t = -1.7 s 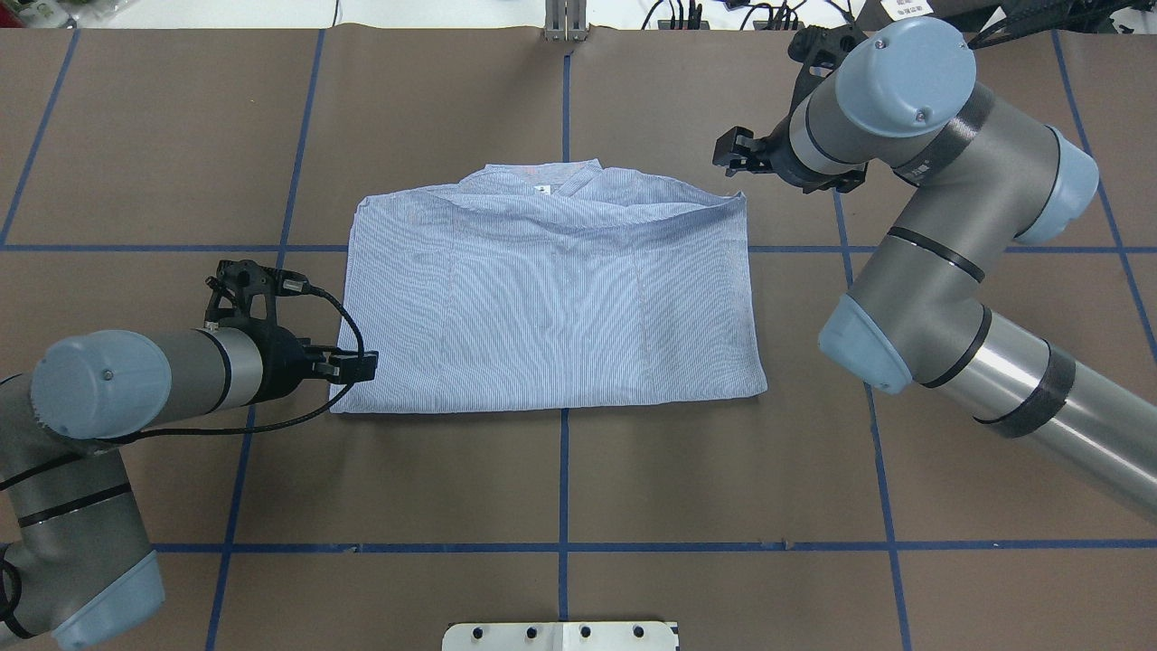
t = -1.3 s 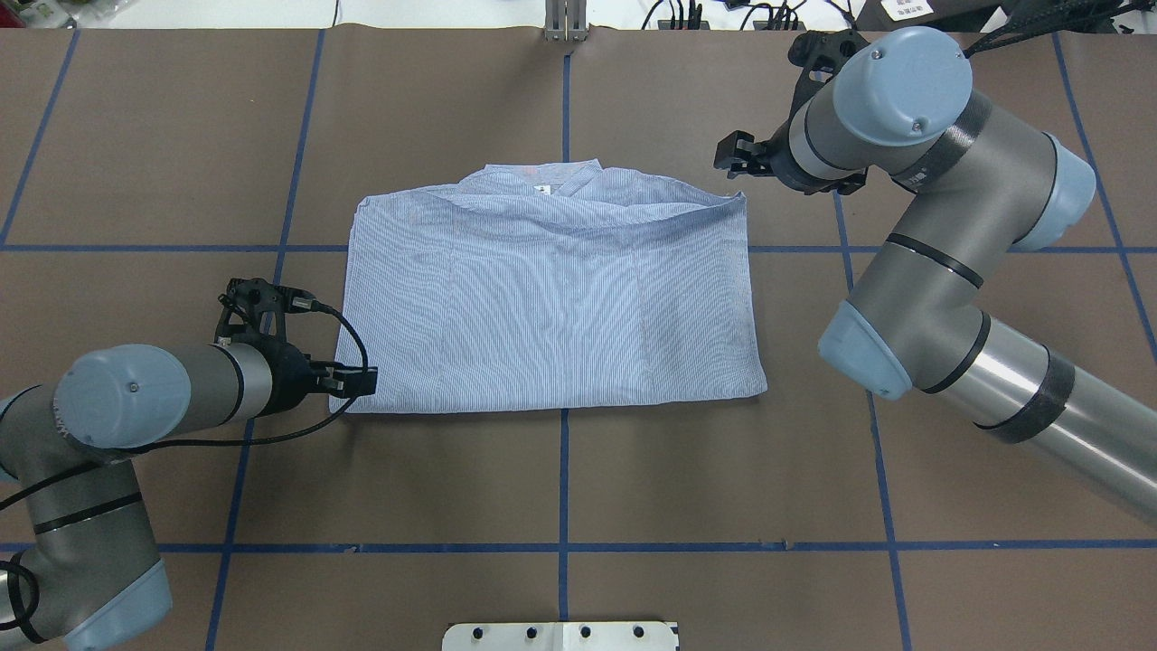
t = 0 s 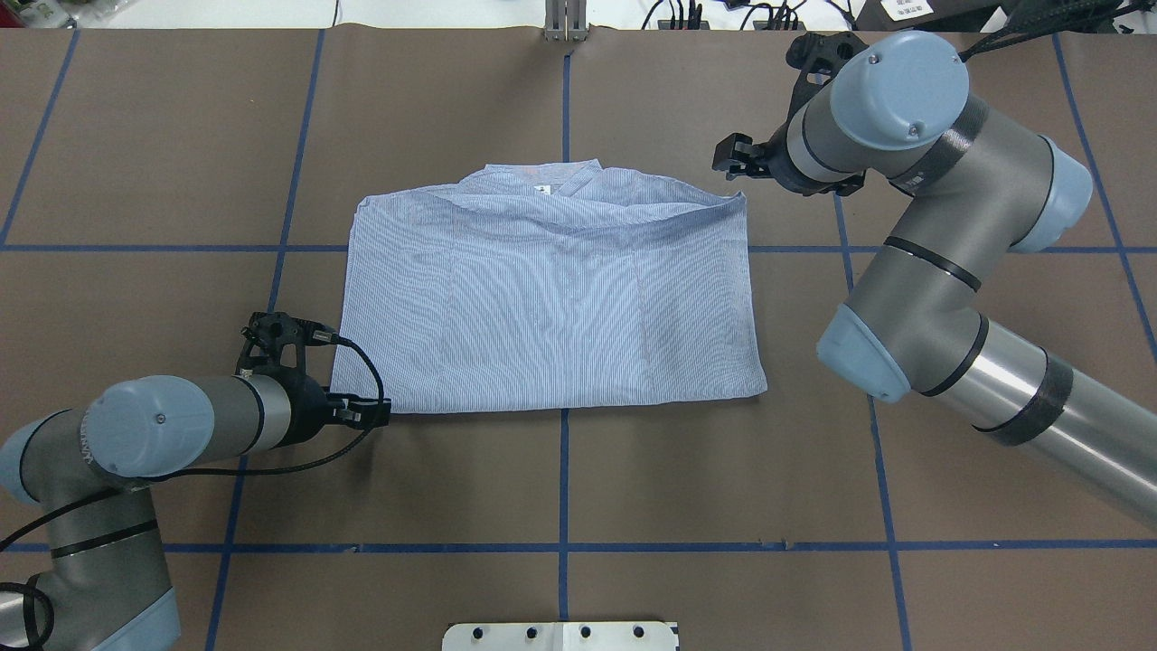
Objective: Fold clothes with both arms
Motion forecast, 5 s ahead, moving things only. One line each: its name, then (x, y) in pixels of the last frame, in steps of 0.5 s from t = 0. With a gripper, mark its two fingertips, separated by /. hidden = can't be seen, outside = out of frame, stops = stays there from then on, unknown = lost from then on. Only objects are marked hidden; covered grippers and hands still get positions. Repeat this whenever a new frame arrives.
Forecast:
light blue striped shirt: (550, 295) (546, 294) (543, 294) (540, 291) (533, 272) (528, 254) (526, 247) stops
robot's left gripper: (332, 393)/(388, 405) (335, 394)/(387, 405) (360, 395)/(371, 398) (338, 366)/(339, 366) (322, 263)/(323, 263) (374, 148)/(375, 148) (384, 116)/(392, 117) (314, 121)/(363, 132) (295, 141)/(351, 152) (322, 169)/(379, 180) (335, 180)/(391, 193)
robot's right gripper: (731, 173)/(802, 187) (730, 175)/(800, 189) (728, 175)/(799, 189) (726, 178)/(797, 191) (720, 186)/(790, 199) (716, 188)/(786, 202) (699, 200)/(769, 215) (663, 224)/(730, 246) (656, 247)/(718, 274) (653, 243)/(711, 277) (653, 269)/(705, 305)

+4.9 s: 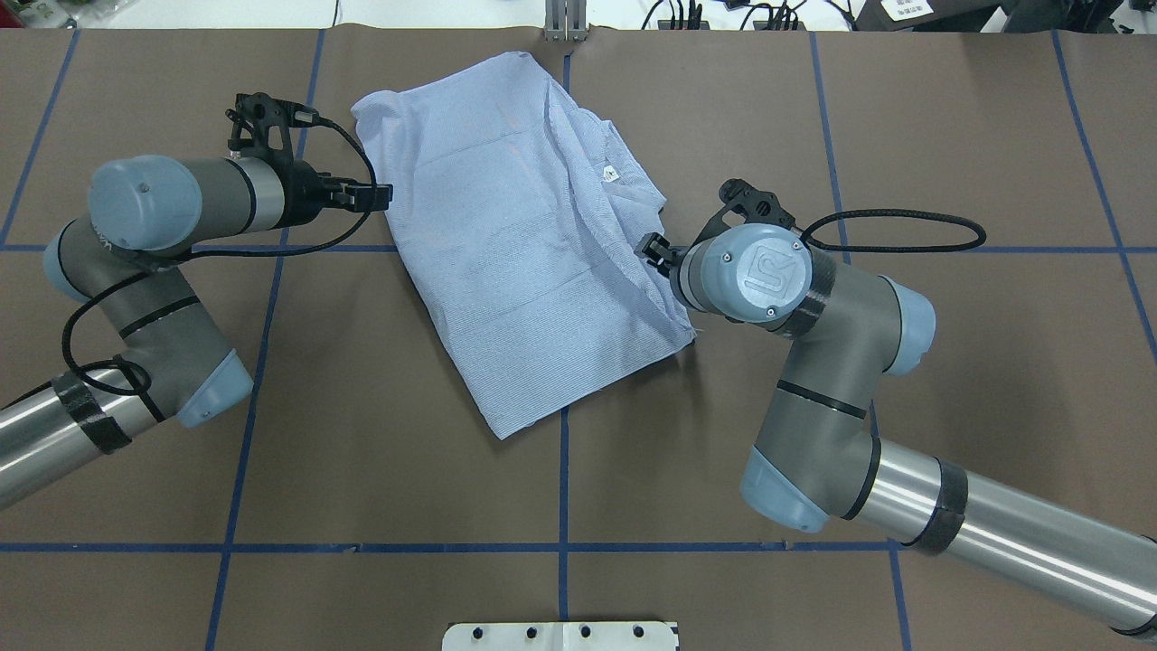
light blue striped shirt: (524, 240) (524, 240) (524, 240) (524, 240) (524, 240) (525, 245) (527, 256) (529, 267) stops
robot's left gripper: (333, 179)/(390, 191) (336, 180)/(393, 192) (337, 178)/(394, 191) (336, 179)/(393, 191) (331, 183)/(387, 195) (328, 184)/(385, 197) (331, 183)/(387, 196) (361, 202)/(417, 209) (374, 327)/(427, 319) (415, 454)/(457, 427) (468, 467)/(500, 439)
robot's right gripper: (654, 261)/(706, 297) (647, 292)/(699, 327) (652, 305)/(704, 336) (649, 314)/(694, 339) (652, 318)/(681, 334) (669, 326)/(673, 328) (664, 326)/(667, 328) (640, 353)/(643, 355) (639, 353)/(642, 354) (640, 344)/(643, 346) (642, 341)/(645, 343)

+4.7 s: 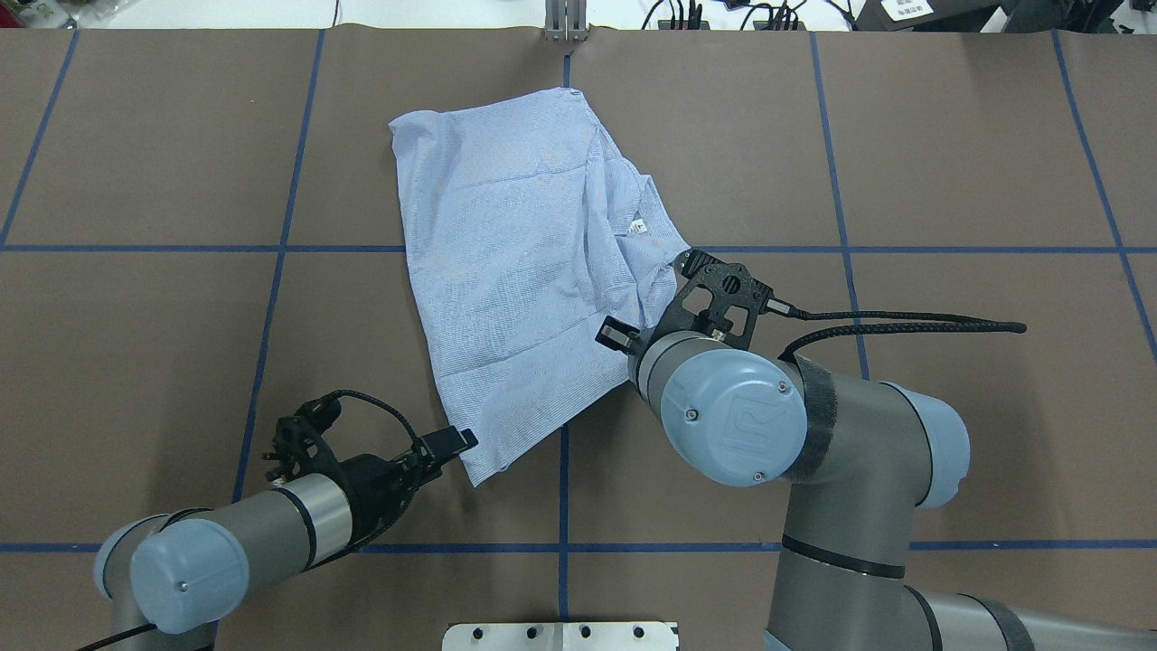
light blue striped shirt: (533, 275) (533, 275) (533, 275) (537, 292) (542, 315) (547, 339) (548, 337) (548, 328) (545, 319) stops
robot's left gripper: (440, 464)/(475, 436) (475, 468)/(508, 440) (481, 462)/(505, 442) (481, 453)/(482, 453) (465, 466)/(466, 466) (438, 414)/(439, 413) (465, 300)/(466, 299) (440, 243)/(441, 242) (451, 230)/(452, 229) (455, 230)/(456, 229) (434, 212)/(462, 208)
robot's right gripper: (641, 343)/(644, 345) (642, 340)/(645, 342) (643, 341)/(646, 342) (644, 345)/(647, 346) (658, 404)/(662, 405) (679, 402)/(683, 404) (677, 325)/(681, 327) (652, 264)/(655, 265) (615, 235)/(618, 236) (606, 222)/(608, 223) (594, 209)/(622, 220)

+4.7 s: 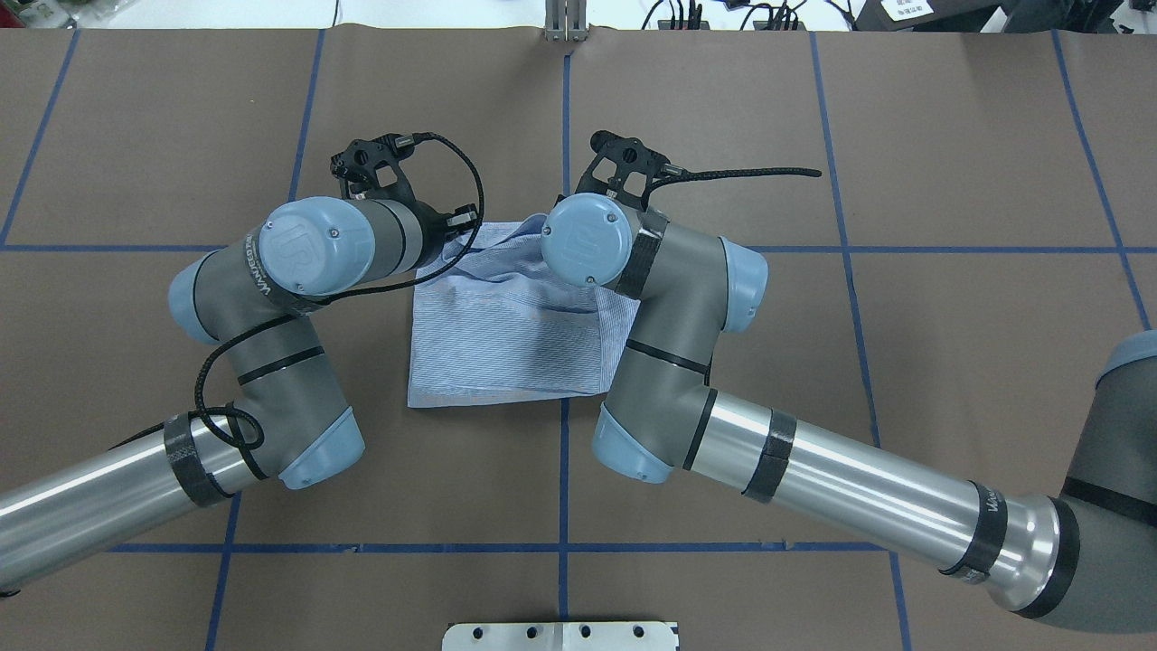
robot's left gripper: (456, 227)/(458, 226) (398, 196)/(450, 195) (368, 193)/(431, 197) (362, 190)/(425, 195) (327, 192)/(391, 198) (316, 194)/(380, 201) (305, 199)/(369, 209) (231, 200)/(294, 227) (204, 198)/(266, 230) (92, 176)/(153, 211) outside
robot's right gripper: (606, 220)/(610, 221) (581, 198)/(630, 216) (560, 229)/(623, 248) (557, 249)/(619, 256) (565, 214)/(621, 218) (569, 185)/(625, 190) (611, 173)/(676, 178) (785, 178)/(860, 165) (1080, 202)/(1155, 169) outside outside

